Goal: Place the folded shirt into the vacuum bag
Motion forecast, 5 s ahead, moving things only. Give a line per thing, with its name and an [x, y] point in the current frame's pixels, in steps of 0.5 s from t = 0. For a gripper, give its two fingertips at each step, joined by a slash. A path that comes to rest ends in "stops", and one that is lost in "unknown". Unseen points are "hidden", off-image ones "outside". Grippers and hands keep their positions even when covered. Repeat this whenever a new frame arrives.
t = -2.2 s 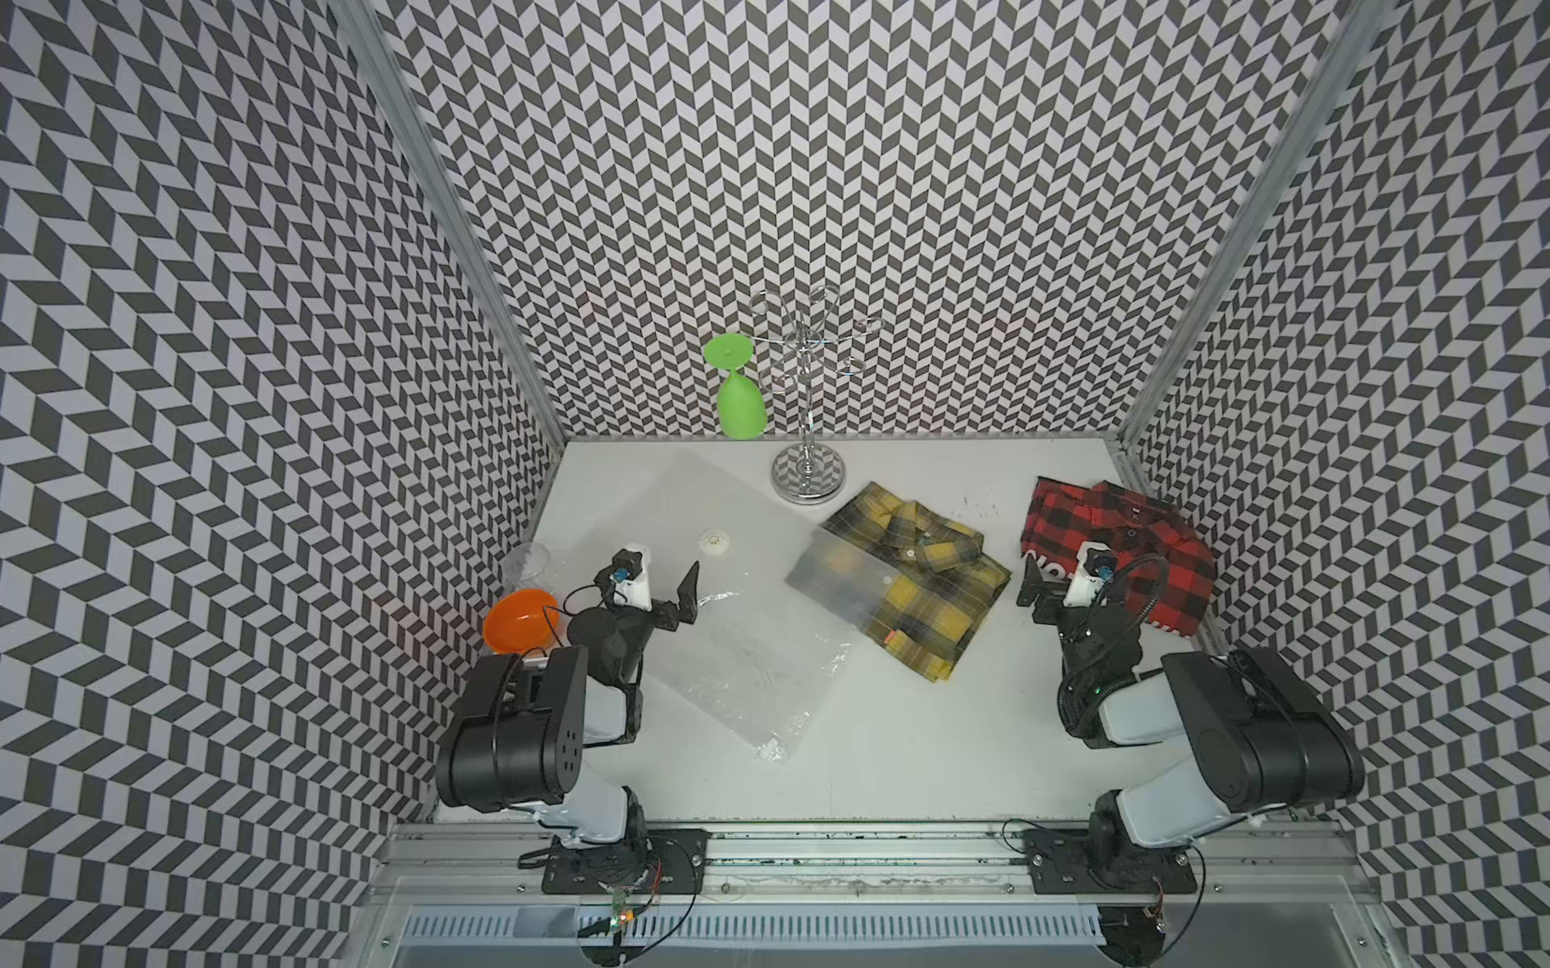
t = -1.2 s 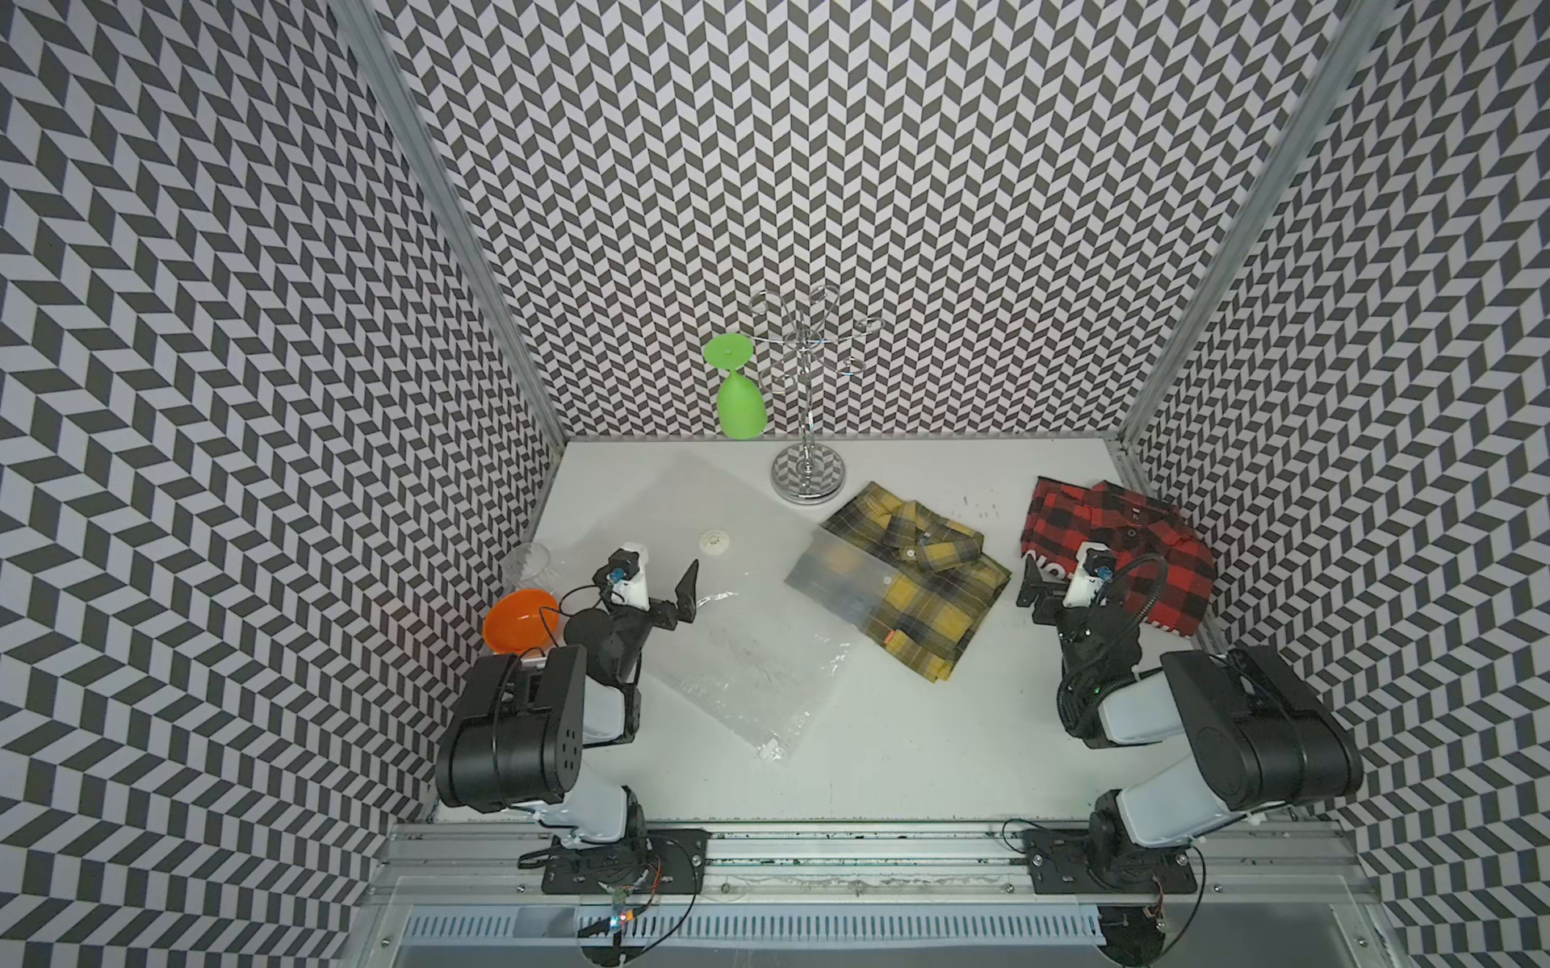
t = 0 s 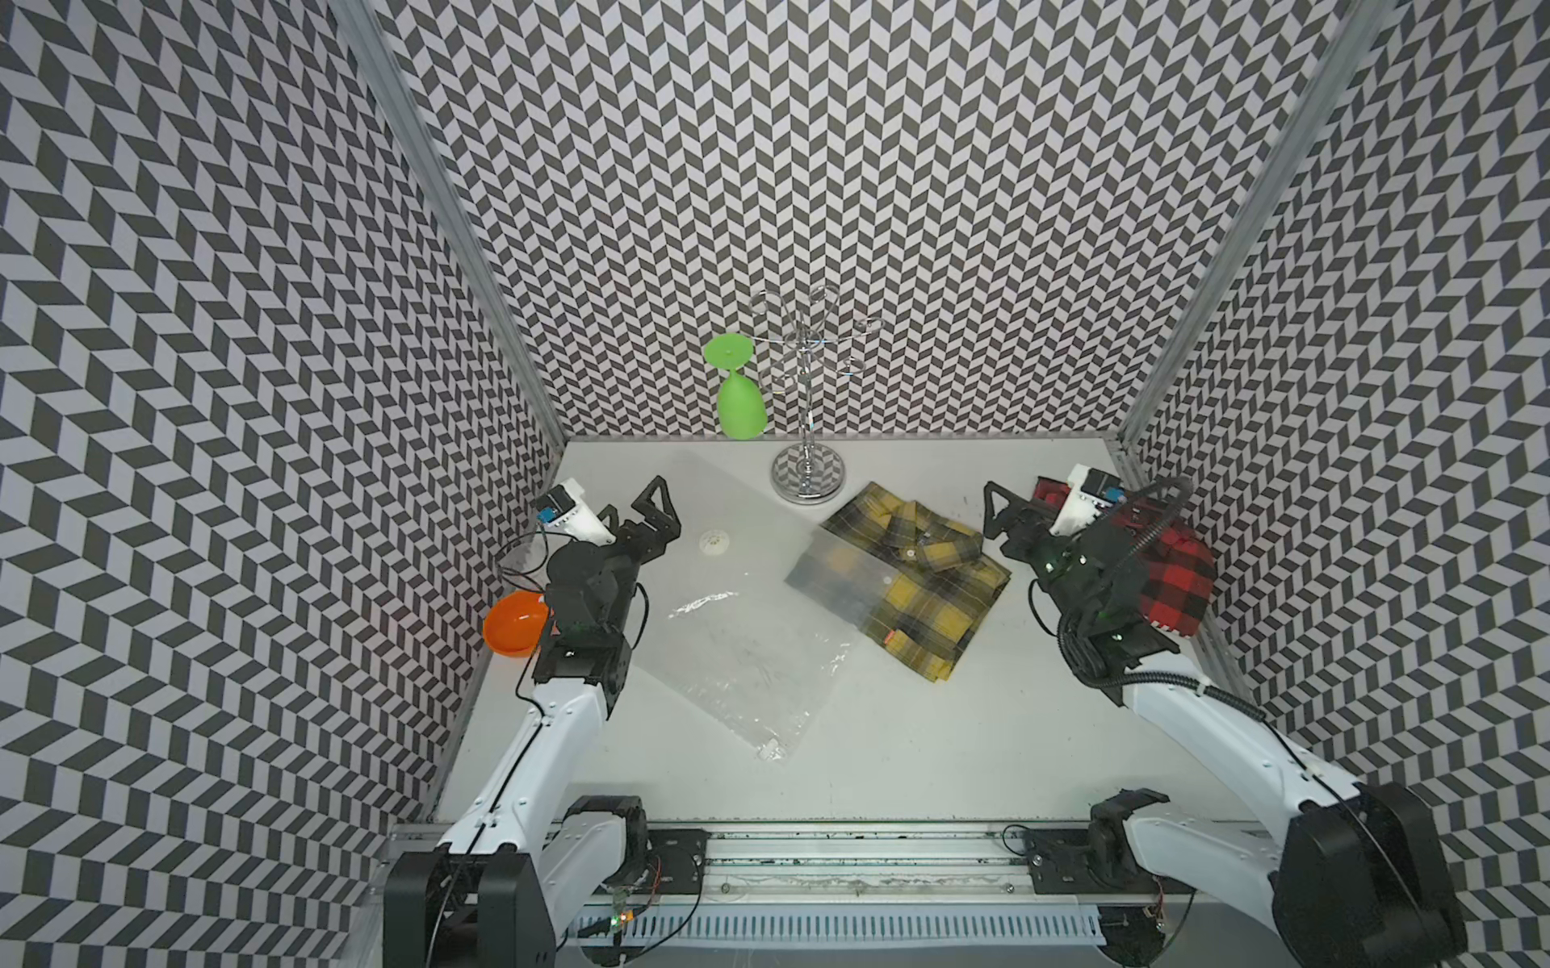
yellow plaid shirt: [899, 578] [899, 578] [899, 578] [928, 570] [934, 555] [934, 557] [933, 564] [932, 571] stops
clear plastic vacuum bag: [724, 595] [724, 595] [724, 595] [724, 595] [724, 595] [726, 591] [727, 586] [729, 581] [726, 573] [722, 565] [740, 502]
robot's left gripper: [615, 507]/[661, 481] [696, 486]/[741, 472] [780, 552]/[827, 547] [748, 545]/[792, 537] [669, 545]/[712, 524] [647, 632]/[693, 594] [665, 695]/[707, 653] [680, 657]/[703, 635] [698, 606]/[719, 589] [708, 548]/[709, 547] [732, 426]/[733, 426]
robot's right gripper: [987, 485]/[1027, 500] [919, 554]/[958, 566] [895, 594]/[913, 602] [923, 574]/[950, 584] [784, 638]/[827, 617] [855, 551]/[906, 546] [845, 554]/[894, 549] [849, 573]/[898, 567] [848, 588]/[891, 582] [846, 594]/[889, 588] [776, 609]/[819, 598]

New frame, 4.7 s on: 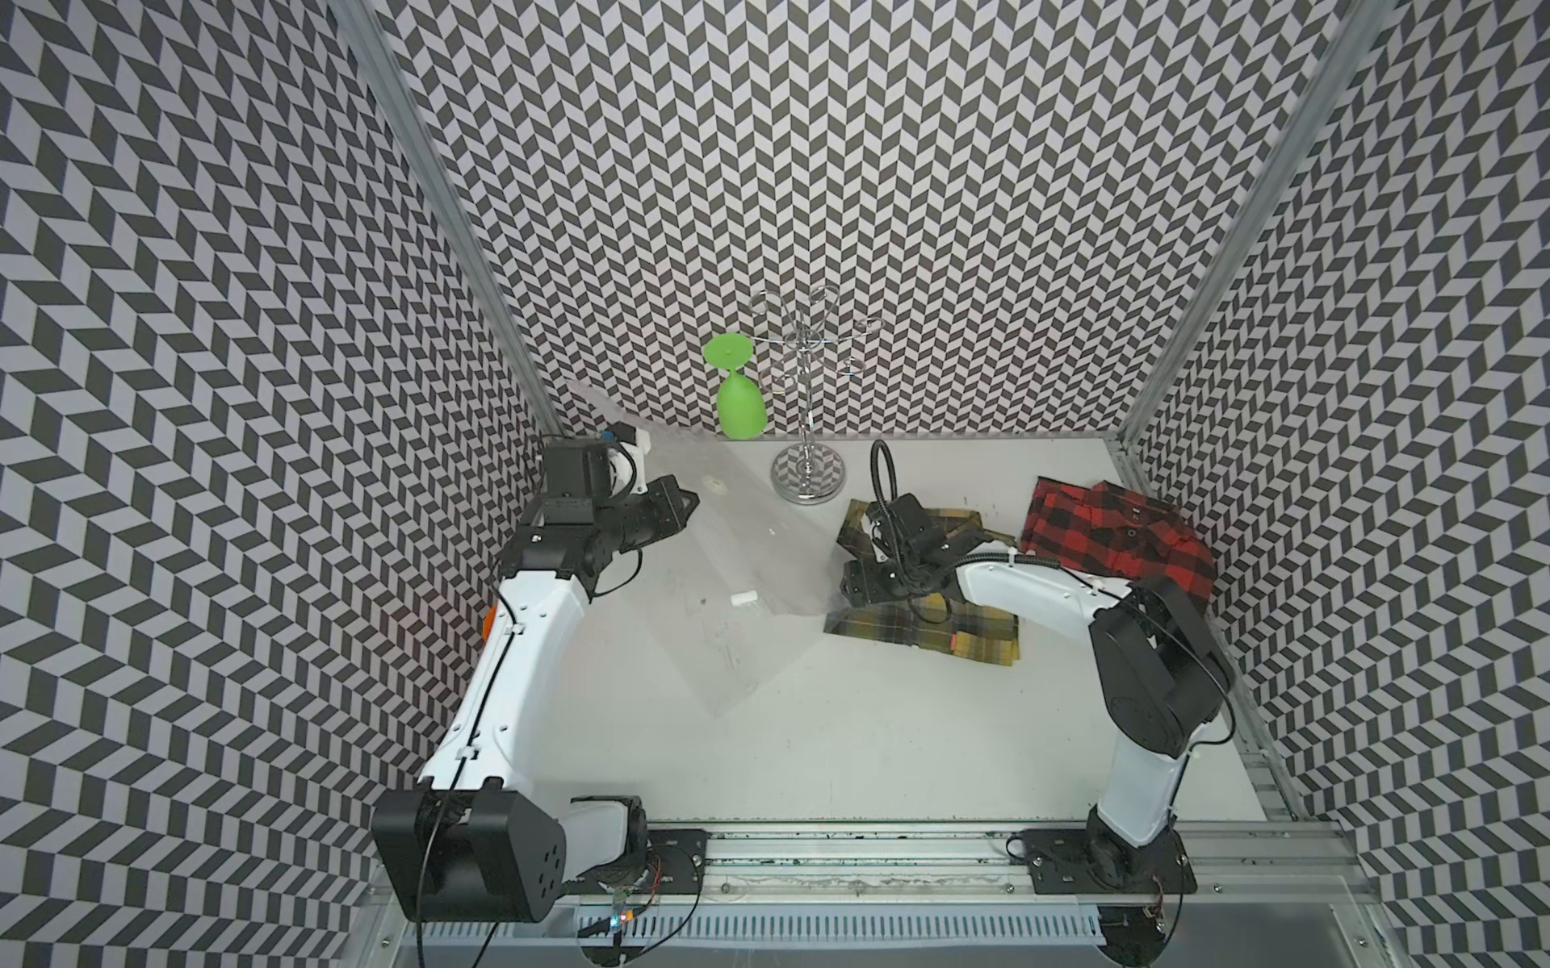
clear plastic vacuum bag: [712, 547] [758, 472] [780, 605] [765, 617] [776, 634] [780, 644] [778, 646] [775, 646] [776, 646] [779, 646] [791, 635]
robot's left gripper: [698, 500]/[698, 500] [806, 412]/[806, 412] [878, 559]/[879, 559] [916, 598]/[927, 604] [885, 634]/[896, 637] [847, 656]/[858, 659] [851, 657]/[861, 659] [855, 656]/[864, 658] [857, 655]/[866, 657] [859, 653]/[868, 656] [851, 626]/[863, 629]
robot's right gripper: [841, 588]/[884, 582] [765, 637]/[807, 626] [913, 608]/[954, 621] [970, 589]/[1010, 614] [970, 604]/[980, 614] [940, 643]/[953, 648] [929, 636]/[936, 639] [890, 623]/[899, 628] [878, 631]/[887, 642] [885, 646]/[900, 653] [903, 623]/[906, 625]

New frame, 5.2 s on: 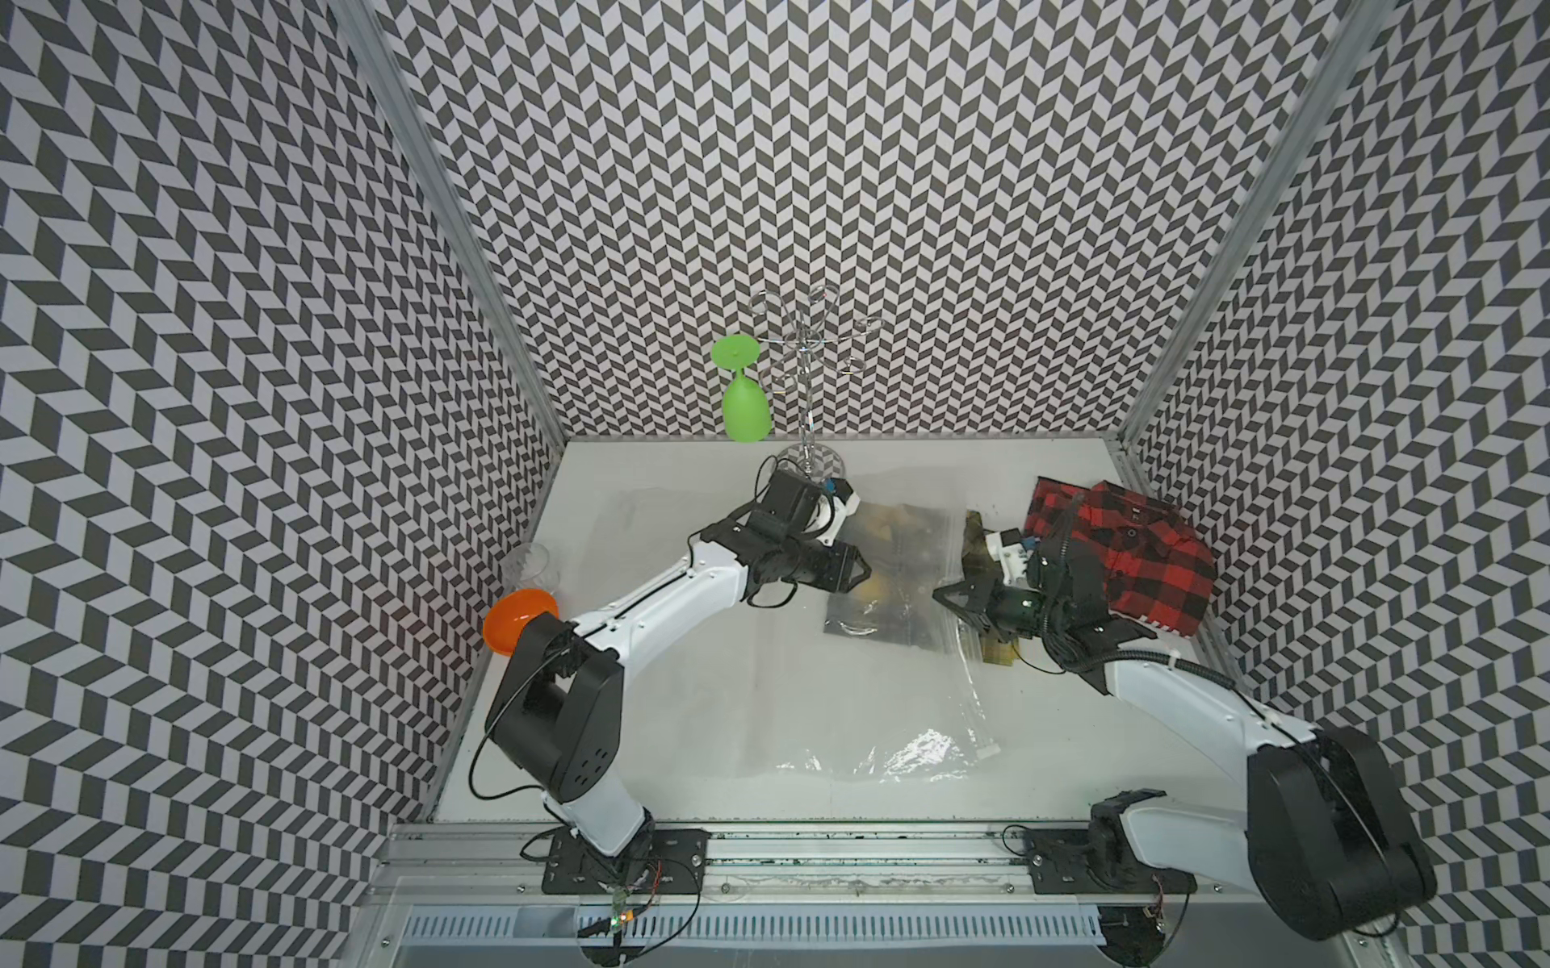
clear plastic vacuum bag: [799, 627] [828, 617] [819, 622] [813, 620] [811, 618] [804, 613] [798, 604] [791, 590] [772, 573] stops
robot's left gripper: [852, 571]/[871, 576] [806, 569]/[835, 573] [768, 569]/[798, 567] [846, 625]/[898, 646] [878, 663]/[926, 690] [894, 658]/[906, 665] [890, 661]/[890, 661] [833, 607]/[833, 607] [814, 586]/[814, 587] stops
robot's right gripper: [932, 595]/[933, 595] [981, 604]/[981, 606] [949, 615]/[949, 617] [919, 620]/[919, 622] [916, 615]/[916, 617] [921, 599]/[921, 625] [921, 597]/[928, 613] [915, 599]/[929, 615] [990, 554]/[1033, 583] [980, 599]/[1024, 623] [989, 605]/[999, 609]

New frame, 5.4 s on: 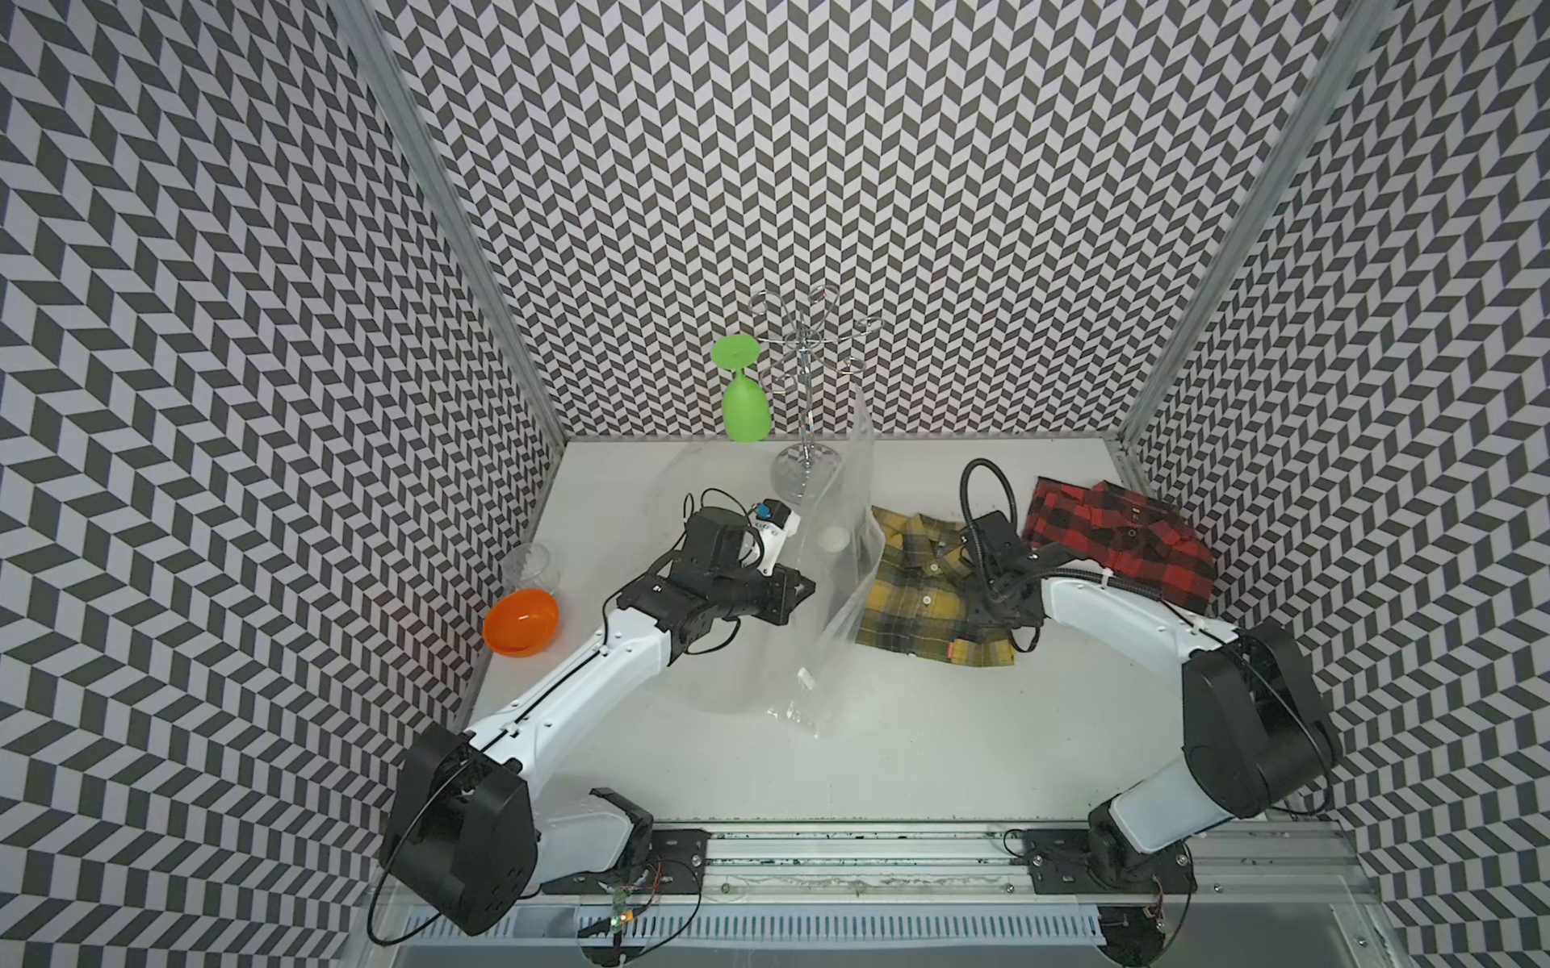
yellow plaid shirt: [930, 586] [982, 600] [985, 603] [981, 603] [979, 602] [975, 597] [983, 581] [1006, 550] [989, 526] [967, 562] [967, 640]
clear plastic vacuum bag: [765, 569] [765, 569] [765, 577] [765, 581] [765, 580] [764, 576] [762, 571] [759, 564] [771, 582] [781, 599] [777, 586]
robot's left gripper: [813, 587]/[813, 588] [816, 587]/[817, 587] [811, 606]/[812, 606] [811, 606]/[812, 606] [811, 604]/[811, 604] [809, 602]/[809, 602] [807, 590]/[807, 590] [801, 564]/[801, 564] [834, 555]/[834, 555] [881, 608]/[882, 608] [870, 568]/[870, 568]
robot's right gripper: [991, 610]/[997, 610] [1053, 567]/[1059, 566] [990, 581]/[995, 581] [967, 604]/[994, 604] [946, 605]/[982, 605] [921, 616]/[978, 612] [954, 601]/[971, 599] [978, 557]/[990, 558] [1000, 517]/[1012, 517] [944, 580]/[955, 576] [949, 663]/[960, 660]

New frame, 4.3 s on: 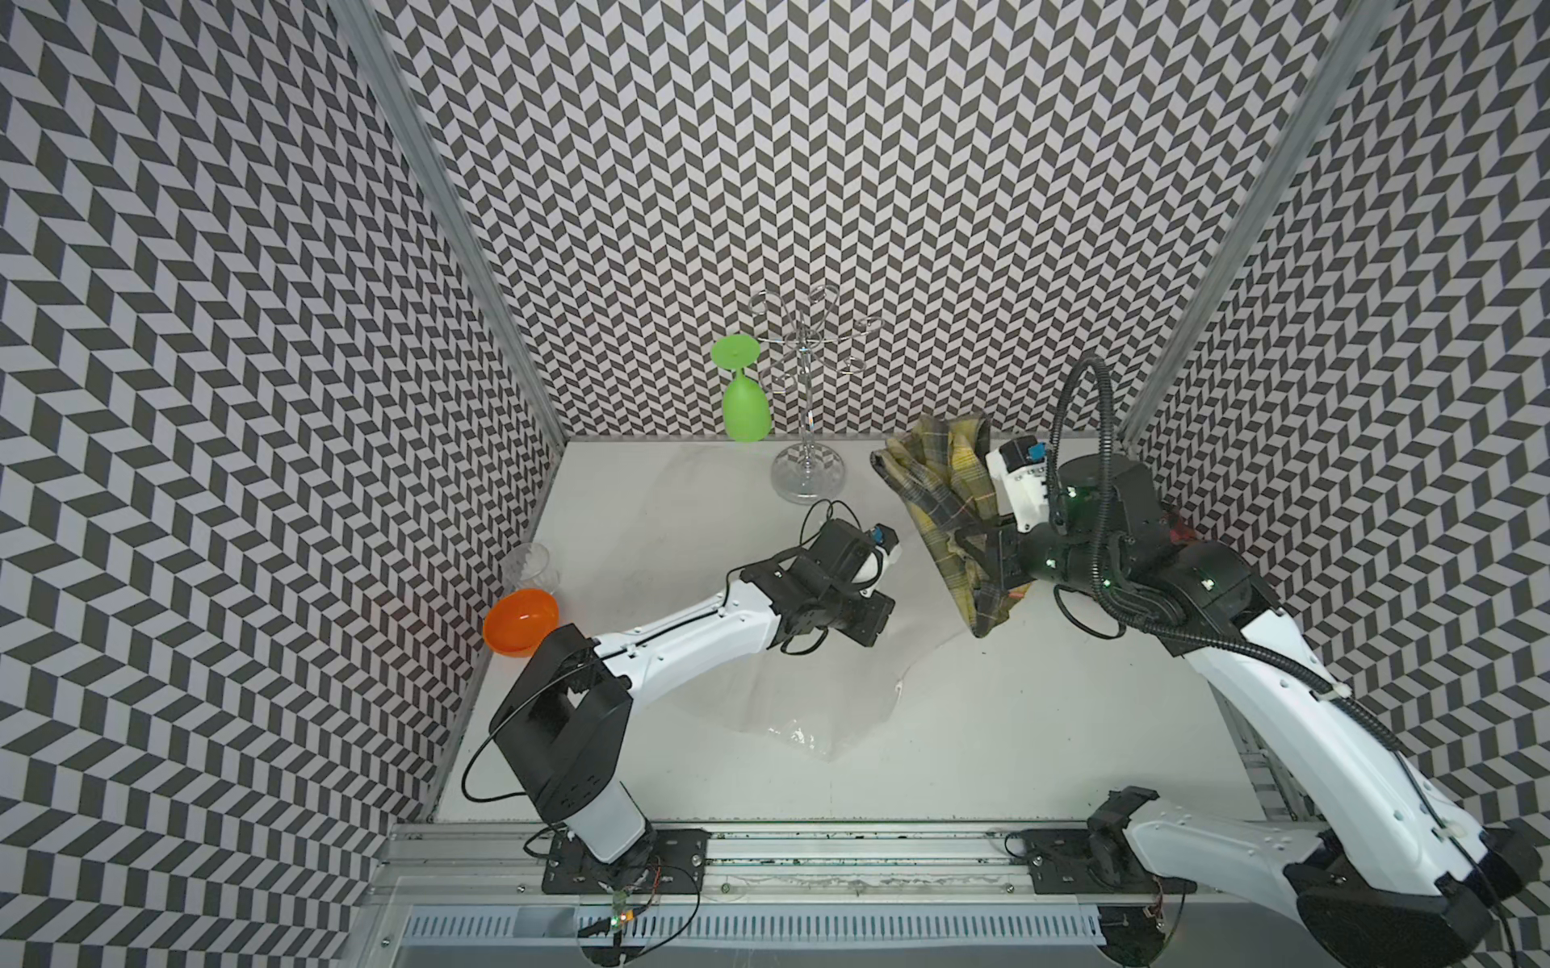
yellow plaid shirt: [964, 515] [971, 631] [960, 641] [939, 646] [936, 648] [935, 651] [943, 653] [941, 634] stops
clear plastic vacuum bag: [785, 603] [776, 594] [779, 575] [771, 585] [770, 588] [770, 590] [785, 590] [809, 590] stops
robot's left gripper: [884, 613]/[885, 613] [865, 596]/[865, 596] [886, 558]/[887, 558] [871, 597]/[871, 597] [865, 616]/[865, 616] [867, 615]/[868, 616] [892, 613]/[893, 613] [924, 612]/[924, 612] [916, 627]/[916, 627] [885, 599]/[916, 616] [906, 570]/[908, 572]
robot's right gripper: [962, 533]/[973, 530] [950, 643]/[961, 640] [945, 656]/[956, 652] [910, 655]/[936, 642] [921, 605]/[972, 596] [995, 615]/[1051, 635] [986, 658]/[1027, 686] [974, 617]/[984, 624] [965, 614]/[985, 625] [973, 608]/[1009, 622] [954, 580]/[979, 592]

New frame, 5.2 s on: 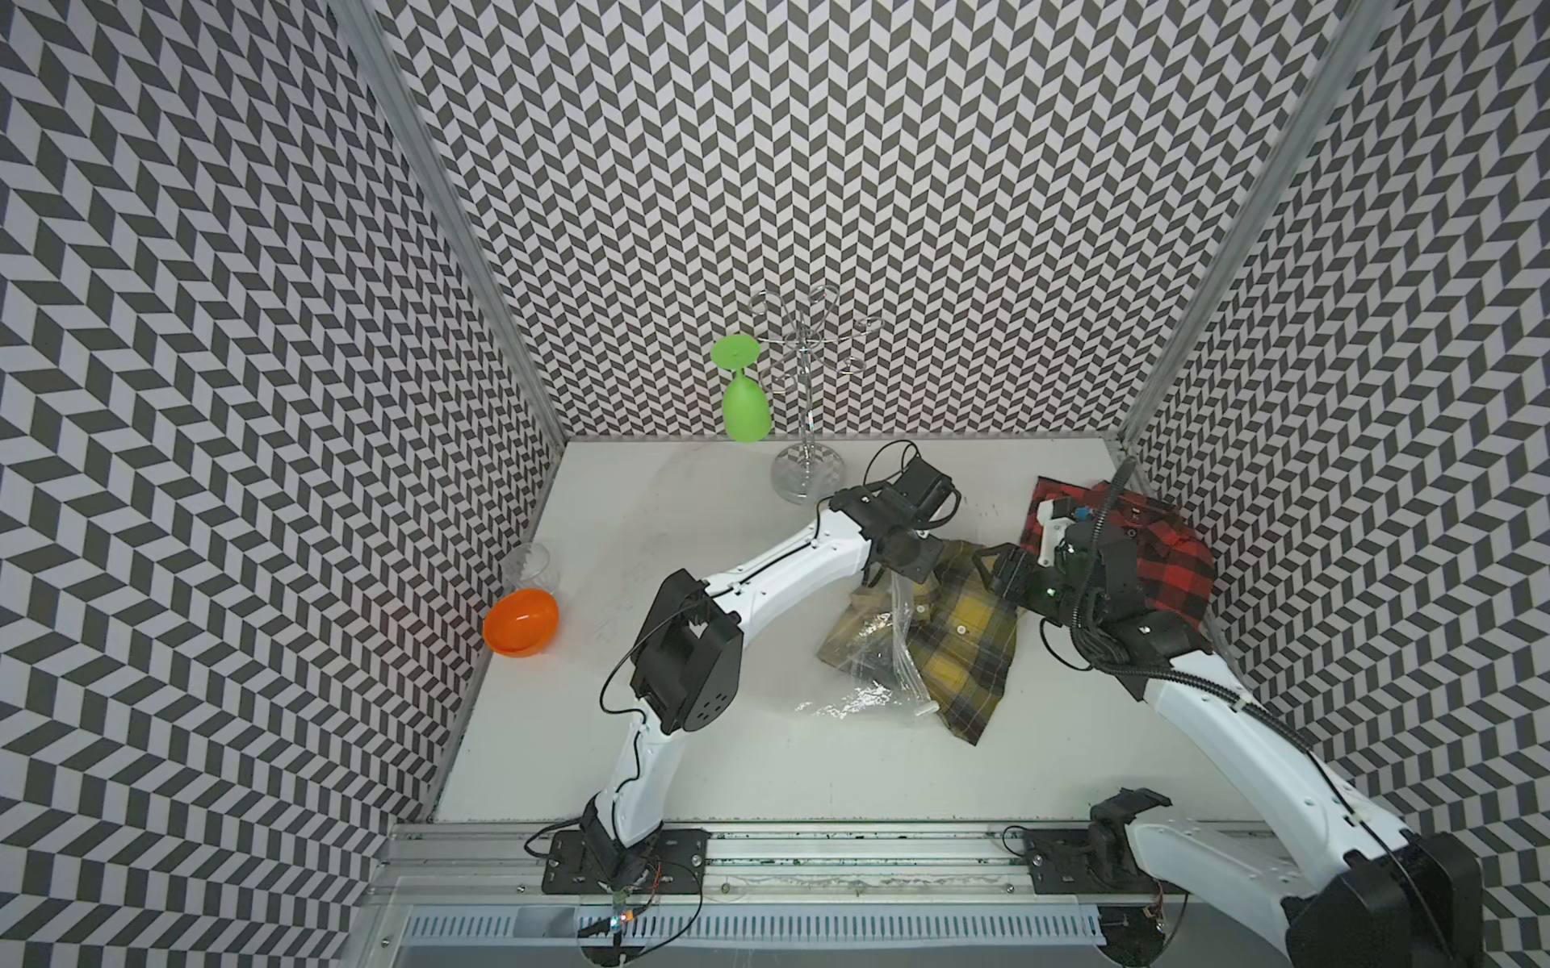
yellow plaid shirt: [932, 632] [940, 634] [947, 646] [945, 630] [942, 630] [921, 636] [912, 633] [902, 629] [903, 622] [897, 626] [890, 606]
clear plastic vacuum bag: [814, 586] [826, 586] [823, 593] [808, 584] [811, 585] [823, 598] [835, 596] [847, 595] [859, 609] [844, 605] [811, 588]
robot's left gripper: [914, 555]/[914, 555] [939, 548]/[939, 548] [928, 561]/[928, 561] [908, 542]/[908, 542] [920, 550]/[920, 550] [951, 578]/[952, 578] [966, 579]/[967, 580] [985, 565]/[985, 565] [1004, 580]/[1005, 581] [981, 573]/[981, 573] [916, 528]/[917, 528]
robot's right gripper: [973, 556]/[1000, 568] [941, 595]/[949, 604] [918, 577]/[931, 593] [1001, 614]/[1034, 653] [972, 640]/[993, 662] [951, 614]/[960, 620] [928, 613]/[936, 620] [910, 600]/[916, 607] [924, 569]/[928, 576] [922, 591]/[927, 601] [929, 582]/[958, 609]

